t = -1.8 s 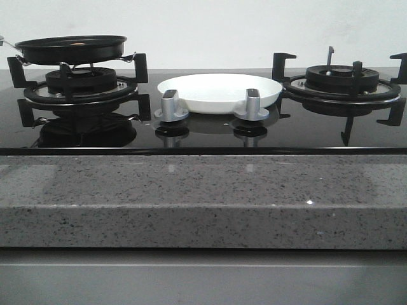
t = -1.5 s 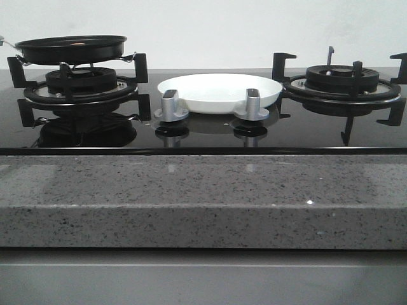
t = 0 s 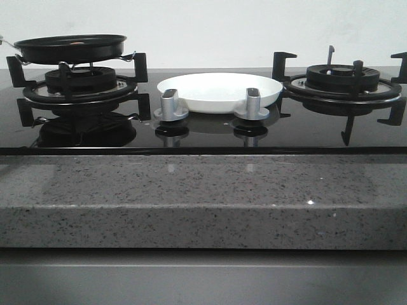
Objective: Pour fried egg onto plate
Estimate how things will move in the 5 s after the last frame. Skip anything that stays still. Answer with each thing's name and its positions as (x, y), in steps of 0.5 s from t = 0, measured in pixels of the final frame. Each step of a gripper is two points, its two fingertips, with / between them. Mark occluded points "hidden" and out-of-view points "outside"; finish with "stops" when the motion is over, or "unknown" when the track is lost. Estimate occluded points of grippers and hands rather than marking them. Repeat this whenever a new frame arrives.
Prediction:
white plate: (219, 93) (219, 93) (219, 93) (219, 93) (219, 93) (219, 93) (219, 92) (215, 88) (218, 62) (216, 64) (214, 89)
robot's right gripper: outside outside outside outside (320, 35)/(347, 35) (271, 72)/(287, 72) (260, 93)/(275, 93) (263, 88)/(265, 88) (268, 49)/(269, 49) (268, 41)/(270, 41) (278, 77)/(279, 77)

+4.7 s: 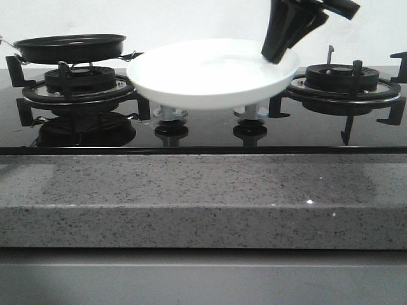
white plate: (213, 74) (215, 97) stops
black frying pan: (70, 50) (70, 50) (70, 50) (70, 50) (70, 50) (70, 50) (71, 49) (76, 40) (96, 8) (132, 5) (145, 7)
fried egg: (75, 47) (75, 47) (75, 47) (75, 47) (75, 47) (75, 47) (76, 46) (78, 44) hidden (128, 6) (135, 13)
robot's right gripper: (272, 62)/(274, 62) (279, 79)/(281, 79) stops

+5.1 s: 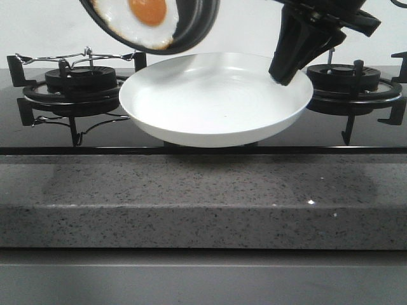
black frying pan: (148, 8) (169, 11) (176, 10) (160, 3) (88, 2) (67, 23) (69, 39) (77, 47) stops
fried egg: (137, 14) (160, 20) (177, 85) (180, 104) stops

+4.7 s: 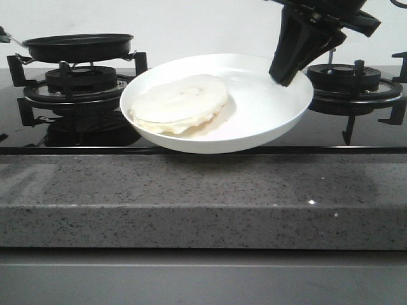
white plate: (217, 103) (217, 103) (217, 103) (217, 103) (217, 103) (217, 103) (210, 93) (206, 79) (218, 82) (221, 89) (220, 93)
fried egg: (179, 104) (179, 104) (179, 104) (179, 104) (179, 104) (179, 104) (173, 93) (171, 78) (188, 80) (195, 86) (195, 89)
robot's right gripper: (280, 82)/(282, 82) (280, 82)/(282, 82) (280, 82)/(282, 82) (280, 82)/(282, 82) (280, 82)/(282, 82) (280, 82)/(282, 82) (277, 82)/(278, 82) (266, 41)/(268, 42) (273, 62)/(275, 62) (271, 85)/(275, 86) (287, 57)/(300, 61)

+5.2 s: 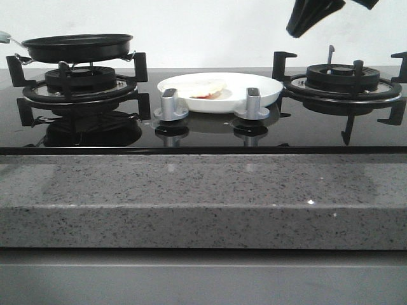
robot's right gripper: (292, 37)/(297, 39) outside outside outside outside outside stops

